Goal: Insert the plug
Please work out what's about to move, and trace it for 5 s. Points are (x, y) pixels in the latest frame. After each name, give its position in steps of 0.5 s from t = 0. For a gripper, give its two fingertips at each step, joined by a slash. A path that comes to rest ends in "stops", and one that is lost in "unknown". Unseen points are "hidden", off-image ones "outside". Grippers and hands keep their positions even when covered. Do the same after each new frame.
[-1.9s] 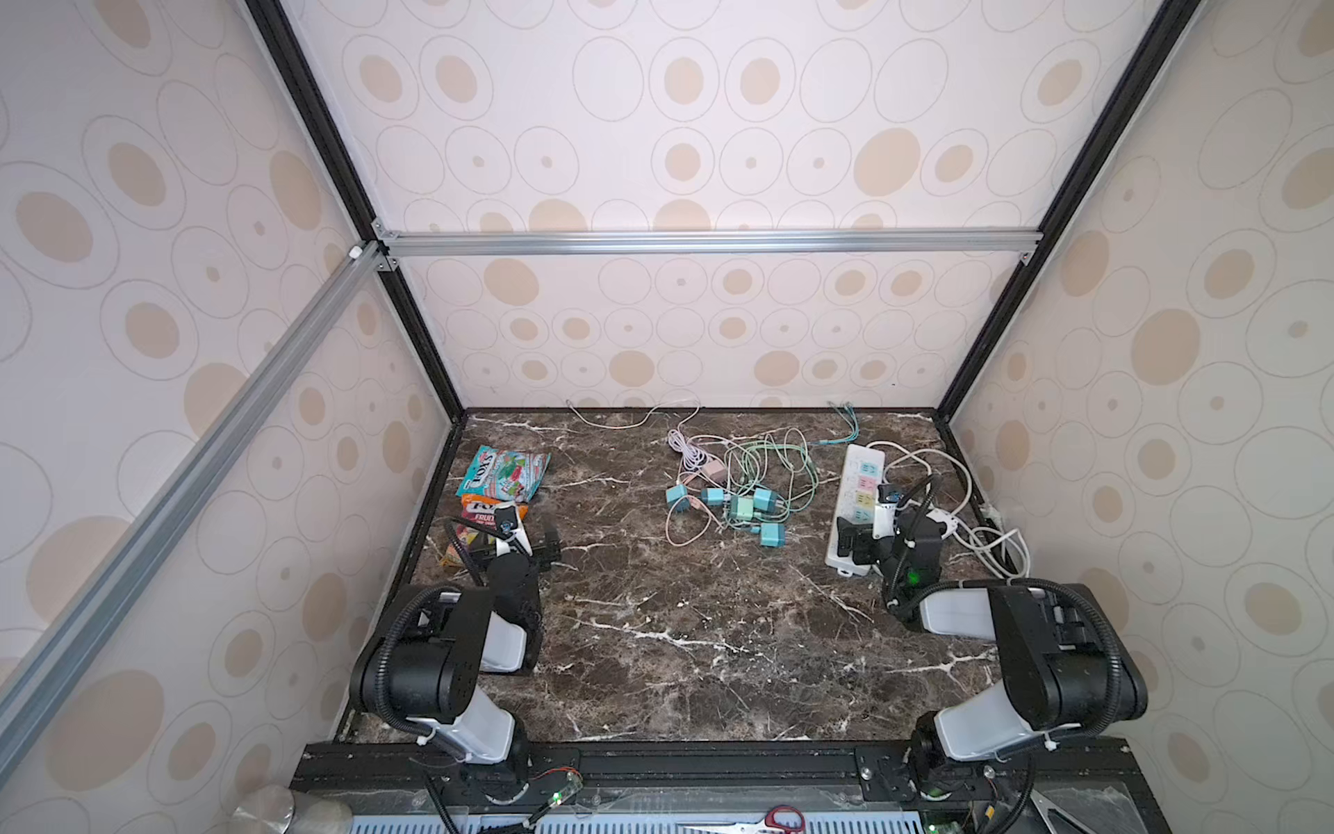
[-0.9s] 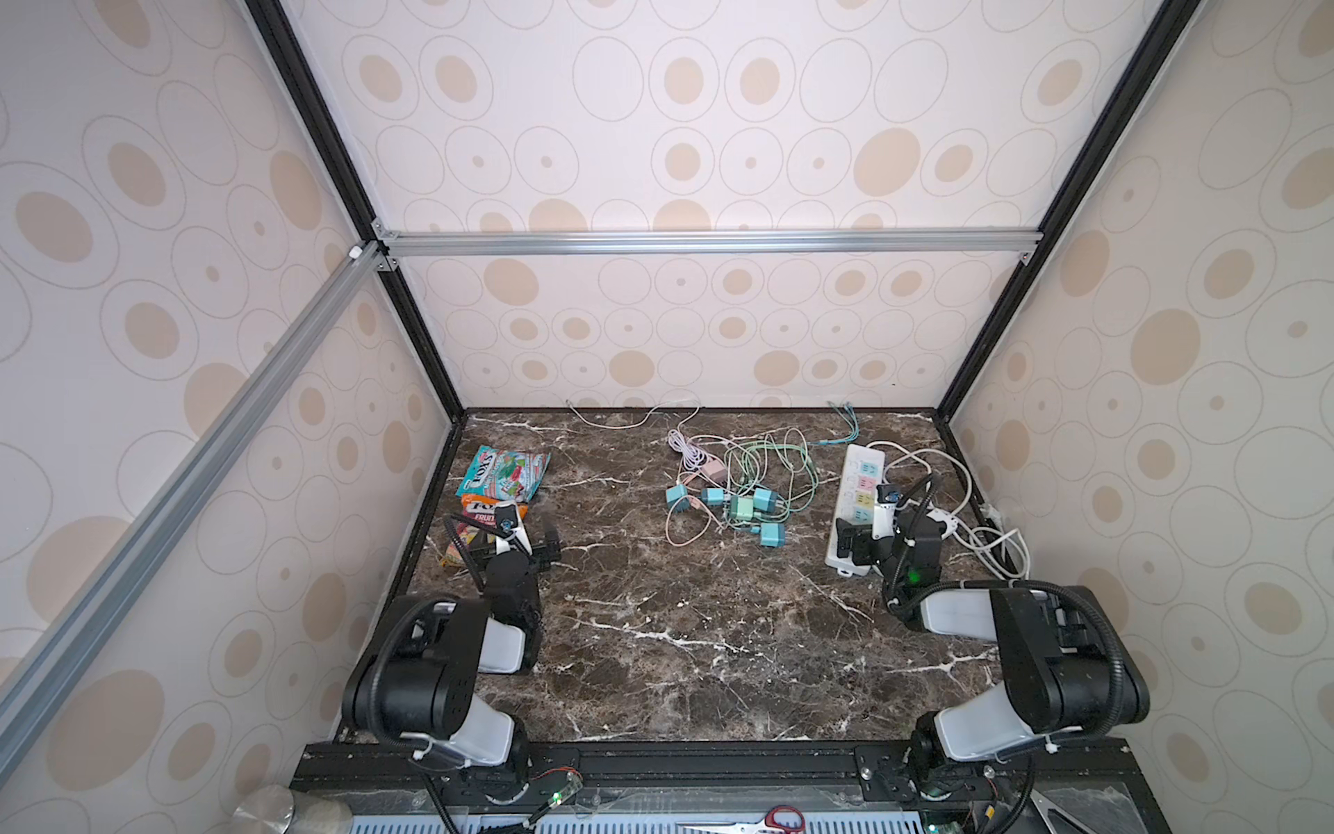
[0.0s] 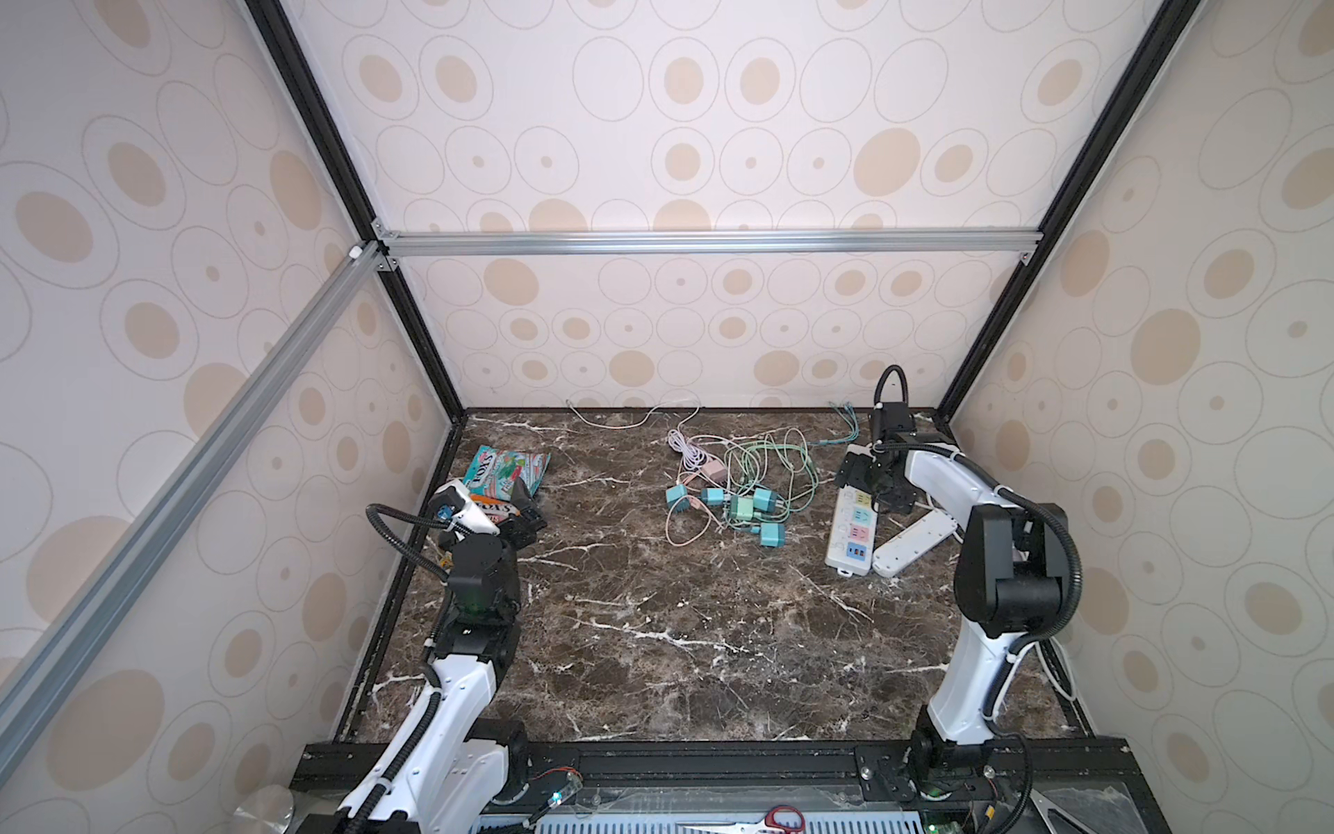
power strip with coloured sockets: (855, 511) (855, 512) (841, 524) (818, 543) (759, 551) (721, 555) (728, 555) stops
teal charger plug: (769, 534) (769, 534) (767, 534) (764, 534) hidden (713, 523) stops
plain white power strip: (915, 542) (915, 542) (912, 551) (908, 566) (911, 583) (915, 594) stops
robot's left gripper: (468, 507)/(518, 480) (474, 523)/(522, 495) (491, 530)/(536, 502) (524, 537)/(567, 513) (536, 538)/(579, 517) (557, 540)/(602, 522) (628, 550)/(679, 550) (643, 578)/(694, 582) (646, 598)/(696, 605) stops
robot's right gripper: (846, 480)/(890, 500) (831, 509)/(874, 526) (830, 512)/(865, 530) (795, 534)/(826, 561) (732, 550)/(754, 585) (685, 542)/(711, 585) (742, 489)/(780, 517) (750, 490)/(788, 501) (760, 540)/(799, 548) (760, 555)/(798, 567) (752, 514)/(791, 524)

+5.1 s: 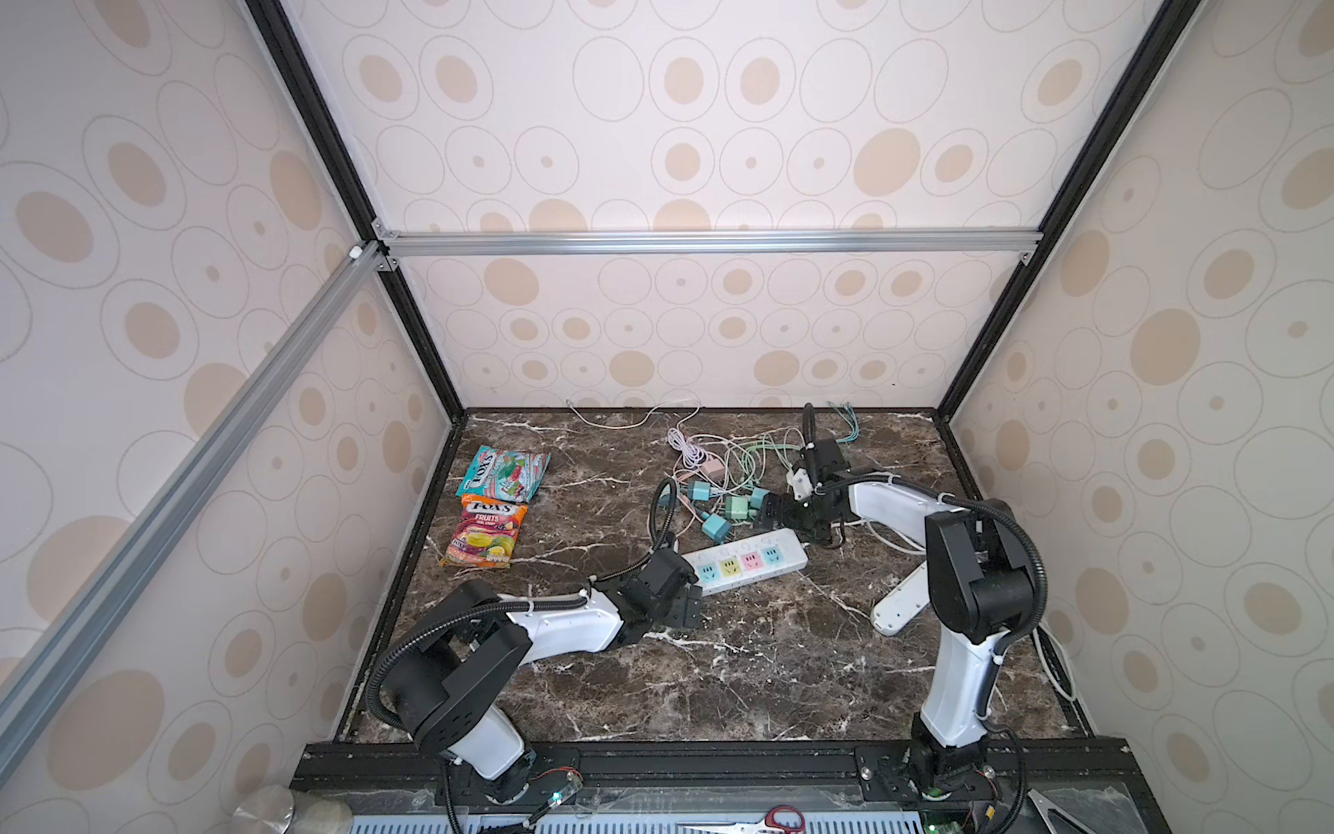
teal charger plug: (715, 525) (715, 525) (715, 525) (715, 525) (705, 526) (650, 547) (576, 588) (538, 617) stops
teal charger plug: (761, 498) (761, 498) (761, 498) (761, 498) (741, 502) (677, 524) (608, 564) (573, 594) stops
green charger plug: (738, 507) (738, 507) (738, 507) (738, 507) (720, 509) (657, 528) (584, 564) (548, 588) stops
teal charger plug: (700, 492) (700, 492) (700, 492) (700, 492) (684, 496) (619, 518) (567, 538) hidden hidden hidden hidden
pink charger plug: (711, 467) (711, 467) (711, 467) (711, 467) (693, 470) (673, 473) hidden hidden hidden hidden hidden
robot's left gripper: (644, 588)/(693, 597) (660, 572)/(707, 586) (643, 529)/(692, 533) (620, 500)/(666, 492) (618, 502)/(660, 491) (576, 520)/(618, 504) (497, 521)/(546, 498) (519, 529)/(569, 510) (532, 533)/(581, 515) stops
robot's right gripper: (754, 524)/(794, 535) (775, 527)/(816, 542) (800, 455)/(829, 477) (798, 436)/(815, 453) (748, 450)/(763, 463) (636, 492)/(654, 501) (558, 545)/(580, 547) (614, 537)/(648, 515) (708, 585)/(703, 539) (715, 582)/(699, 537) (720, 581)/(709, 546)

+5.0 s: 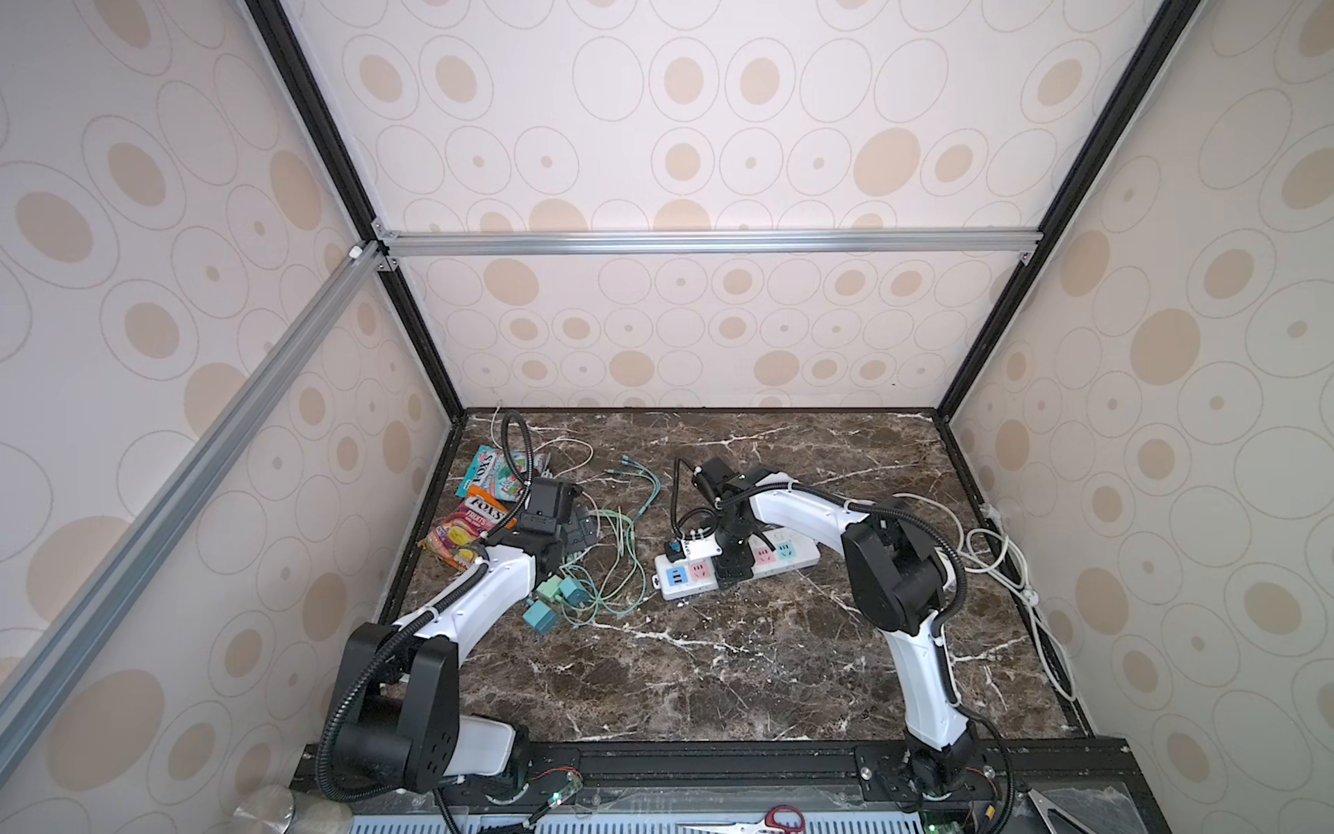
power strip with coloured sockets: (738, 563) (744, 517) stops
teal charger plug: (538, 617) (538, 617) (538, 617) (538, 617) (538, 617) (538, 617) hidden hidden hidden (552, 442) (569, 392)
teal charger plug: (573, 592) (573, 592) (573, 592) (573, 592) (573, 592) (573, 592) (573, 592) (573, 592) (573, 592) (581, 565) (592, 578)
robot's left gripper: (531, 541)/(580, 524) (529, 541)/(578, 524) (530, 543)/(579, 527) (533, 546)/(582, 530) (528, 550)/(578, 534) (531, 586)/(577, 566) (515, 636)/(554, 609) (529, 628)/(554, 611) (522, 603)/(543, 591) (542, 454)/(566, 447) (560, 397)/(585, 394)
robot's right gripper: (719, 583)/(708, 547) (721, 536)/(715, 503) (723, 537)/(721, 506) (717, 539)/(718, 507) (713, 536)/(715, 494) (708, 493)/(744, 462) (723, 459)/(769, 442) (726, 461)/(772, 444) (729, 459)/(776, 442) (674, 477)/(708, 447) (603, 530)/(621, 489)

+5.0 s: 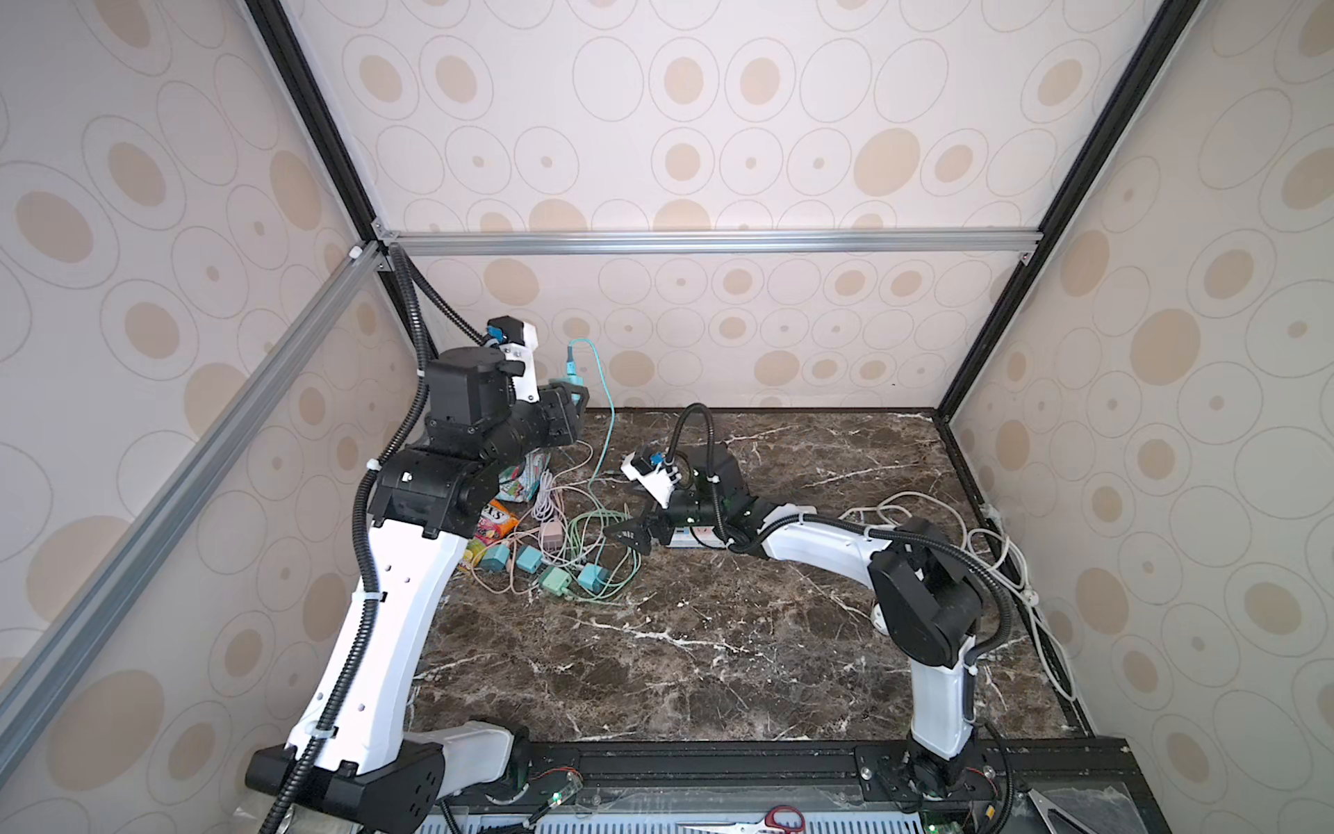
teal charger plug: (569, 392) (554, 352) (521, 352) (501, 374) (542, 384) (638, 400) (704, 352) (732, 425) (734, 436) (742, 444) (744, 471)
robot's left gripper: (560, 397)/(585, 394) (547, 357)/(574, 355) (501, 362)/(531, 357) (485, 382)/(516, 376) (497, 385)/(527, 380) (619, 403)/(645, 406) (690, 356)/(713, 360) (720, 433)/(738, 438) (721, 442)/(737, 450) (731, 443)/(745, 457) (742, 465)/(750, 484)
robot's right gripper: (603, 530)/(621, 489) (584, 533)/(599, 509) (578, 484)/(578, 483) (598, 359)/(598, 358) (636, 319)/(636, 319) (732, 286)/(733, 286) (792, 264)/(793, 263) (783, 401)/(796, 395) (791, 448)/(827, 439) (779, 454)/(795, 456) (760, 466)/(769, 469)

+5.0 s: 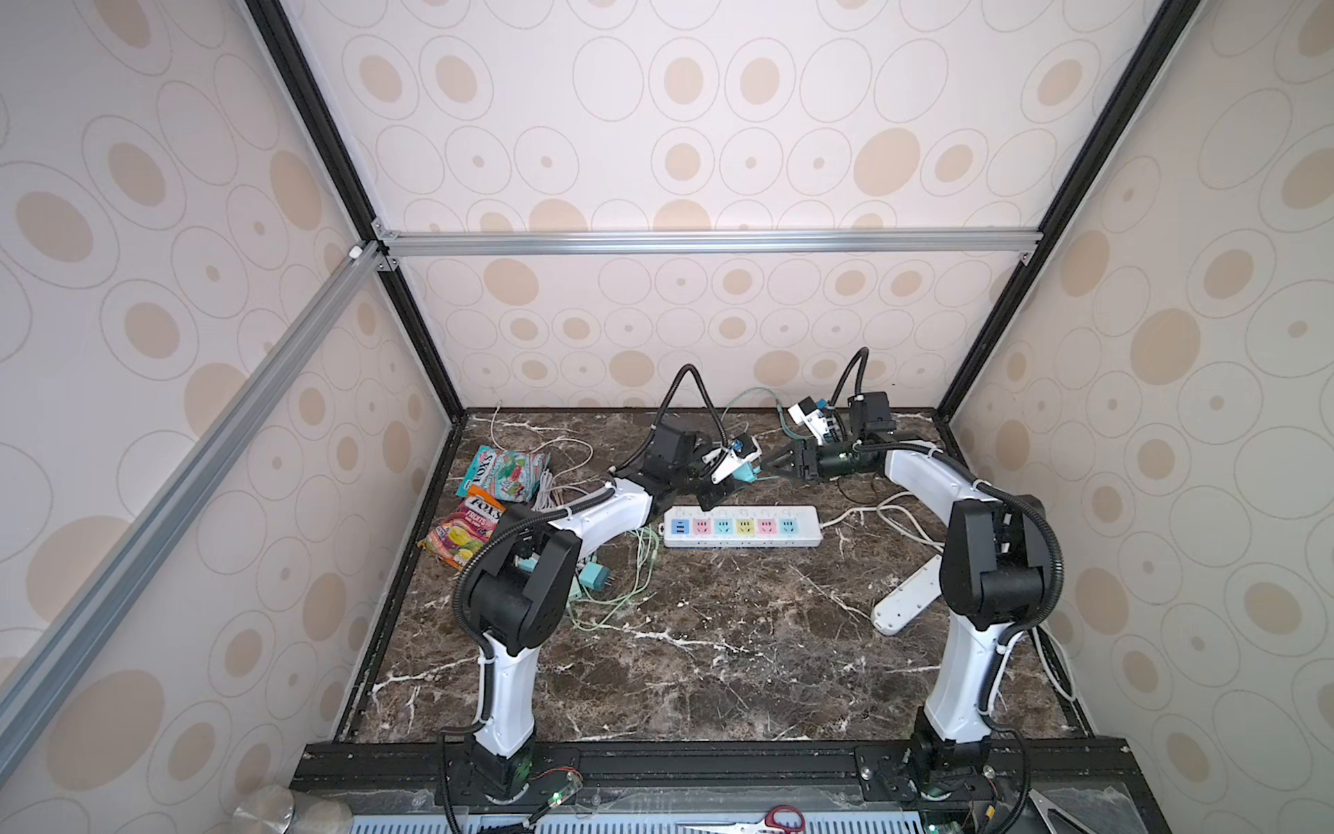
teal charger plug: (744, 471) (747, 469) (750, 467) (753, 465) (775, 502) (796, 513) stops
robot's left gripper: (742, 465)/(750, 484) (748, 457)/(754, 477) (746, 457)/(752, 478) (715, 445)/(741, 489) (658, 437)/(703, 468) (590, 450)/(648, 463) (559, 484)/(618, 490) (555, 492)/(614, 497) (555, 494)/(614, 499) (558, 501)/(615, 506) (548, 512)/(604, 511)
robot's right gripper: (760, 466)/(769, 469) (748, 469)/(754, 469) (744, 465)/(747, 465) (756, 466)/(759, 461) (779, 502)/(781, 495) (797, 513)/(798, 505) (793, 512)/(793, 503) (791, 513)/(790, 504) (787, 517)/(786, 507) (786, 516)/(785, 507) (786, 538)/(785, 497)

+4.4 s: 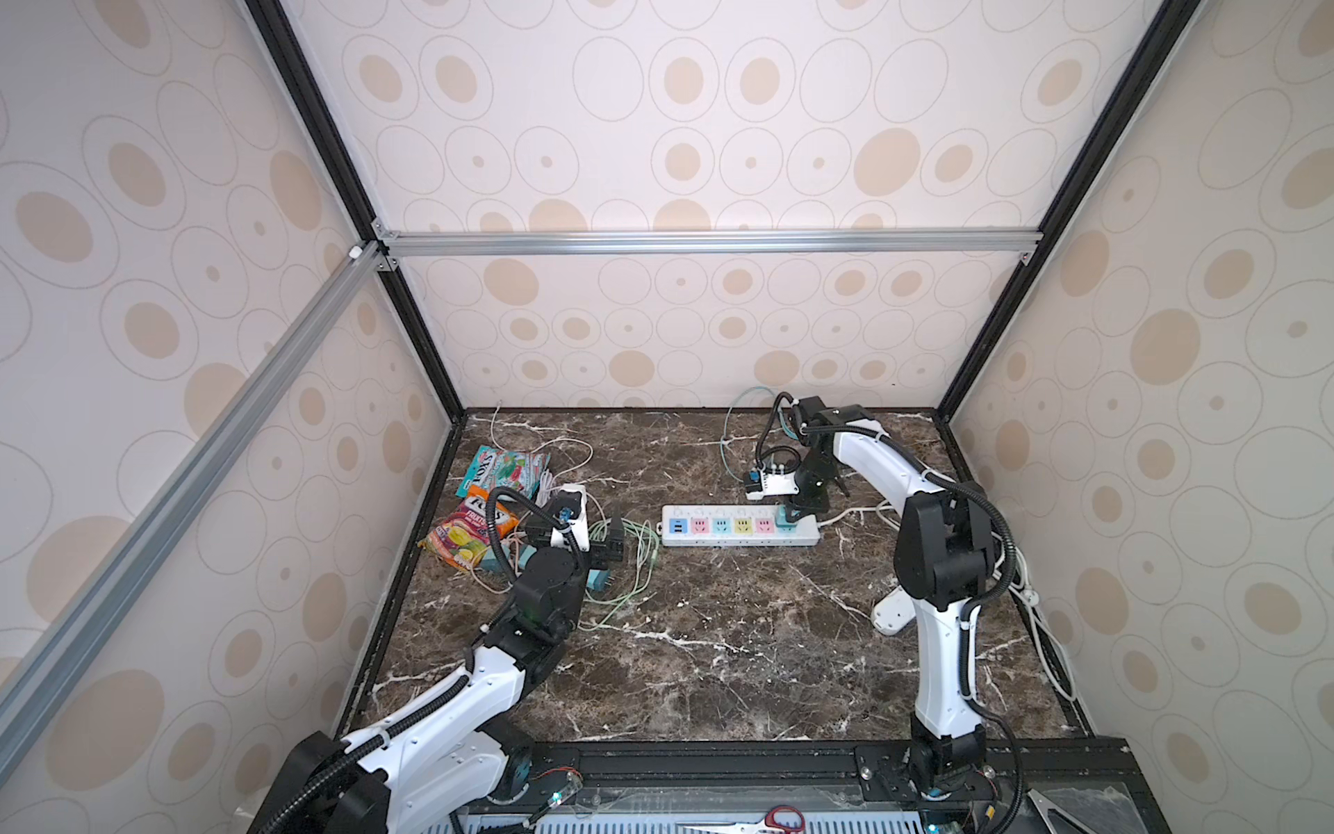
robot's left gripper: (557, 499)/(615, 504) (552, 507)/(609, 508) (530, 533)/(585, 523) (535, 593)/(579, 580) (573, 614)/(609, 602) (635, 609)/(672, 601) (563, 598)/(613, 584) (559, 575)/(609, 568) (585, 593)/(630, 587) (617, 622)/(662, 620) (626, 642)/(671, 651)
robot's right gripper: (786, 517)/(785, 508) (783, 534)/(783, 494) (801, 532)/(806, 489) (806, 495)/(837, 455) (805, 468)/(851, 446) (799, 456)/(846, 435) (793, 460)/(838, 439) (794, 465)/(840, 444) (785, 464)/(827, 444) (774, 451)/(813, 436) (775, 450)/(814, 435)

